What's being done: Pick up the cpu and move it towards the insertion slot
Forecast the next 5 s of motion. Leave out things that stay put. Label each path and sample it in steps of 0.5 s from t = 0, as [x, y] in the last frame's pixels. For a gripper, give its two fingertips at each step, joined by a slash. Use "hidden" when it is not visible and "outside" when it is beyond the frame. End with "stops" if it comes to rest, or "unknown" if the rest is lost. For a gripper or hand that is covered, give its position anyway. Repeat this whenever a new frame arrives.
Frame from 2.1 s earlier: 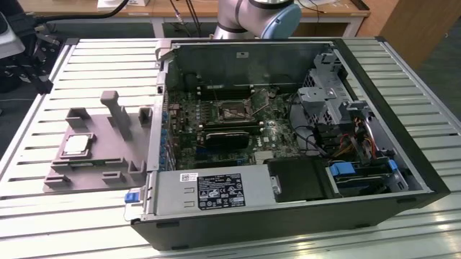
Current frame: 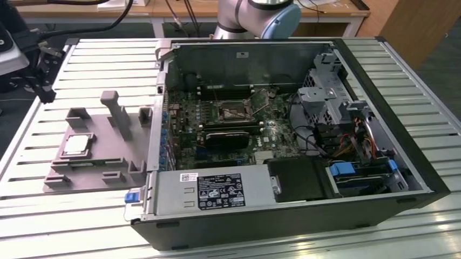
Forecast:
gripper: [53, 98]/[53, 98] [54, 102]/[53, 102] [54, 106]/[54, 106] [56, 109]/[55, 109] [57, 112]/[57, 112] [59, 115]/[59, 115] [61, 118]/[61, 118] [64, 121]/[63, 121] [66, 124]/[66, 124] [68, 127]/[68, 127] [70, 130]/[70, 130]

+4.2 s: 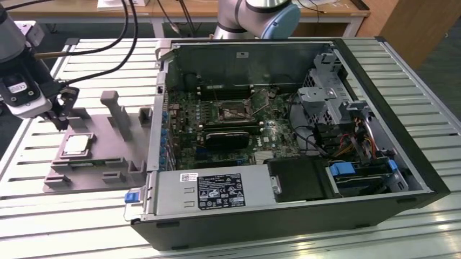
gripper: [67, 125]/[67, 125] [69, 128]/[69, 128] [71, 131]/[70, 131] [72, 133]/[72, 133] [73, 136]/[73, 136] [74, 138]/[74, 138] [75, 140]/[75, 140] [75, 141]/[75, 141] [75, 141]/[75, 141] [80, 141]/[70, 141] [84, 140]/[65, 141]

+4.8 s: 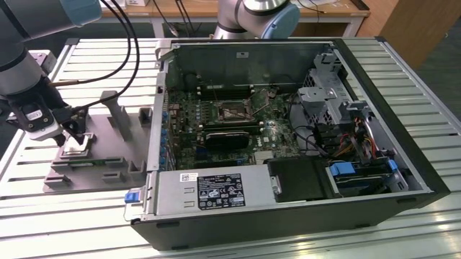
gripper: [82, 140]/[67, 141] [86, 139]/[62, 141] [88, 139]/[60, 141] [89, 141]/[62, 143] stops

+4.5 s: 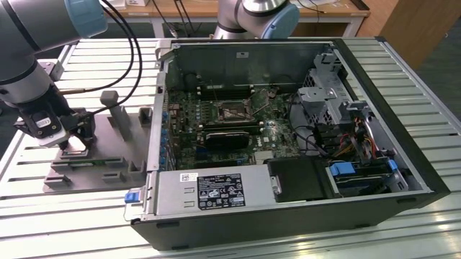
silver square CPU: [76, 145] [75, 143] [74, 142] [73, 140] [72, 139] [71, 137] [68, 134] [65, 131] [62, 127] [58, 122] [55, 117]
gripper: [90, 144]/[69, 145] [90, 144]/[70, 145] [89, 144]/[70, 145] [88, 142]/[68, 143] [86, 139]/[66, 140] [84, 137]/[63, 138] [82, 134]/[61, 135] [80, 131]/[59, 132] [77, 128]/[56, 128] [74, 123]/[52, 124] [71, 119]/[48, 120]

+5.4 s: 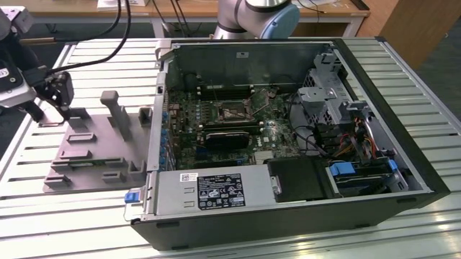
silver square CPU: [52, 114] [48, 110] [43, 105] [38, 100] [33, 94] [27, 87] [21, 80] [18, 77] [16, 73] [21, 73] [26, 73]
gripper: [69, 116]/[45, 116] [65, 111]/[41, 111] [61, 106]/[36, 106] [58, 101]/[32, 102] [53, 95]/[27, 96] [49, 88]/[21, 89] [43, 80]/[15, 81] [39, 75]/[11, 76] stops

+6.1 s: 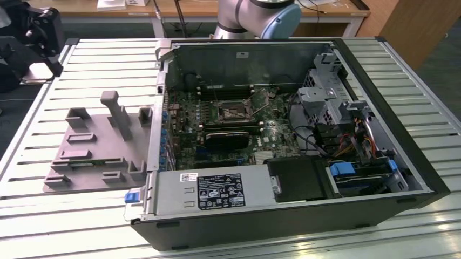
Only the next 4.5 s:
silver square CPU: [38, 72] [51, 72] [65, 71] [78, 71] [91, 70] [107, 70] [122, 70] [137, 69] [151, 69] [162, 68]
gripper: [58, 73]/[30, 74] [70, 72]/[42, 73] [83, 72]/[55, 73] [97, 72]/[69, 72] [111, 71]/[83, 72] [124, 71]/[97, 72] [138, 70]/[111, 71] [152, 70]/[126, 71] [167, 70]/[141, 70] [180, 69]/[154, 70]

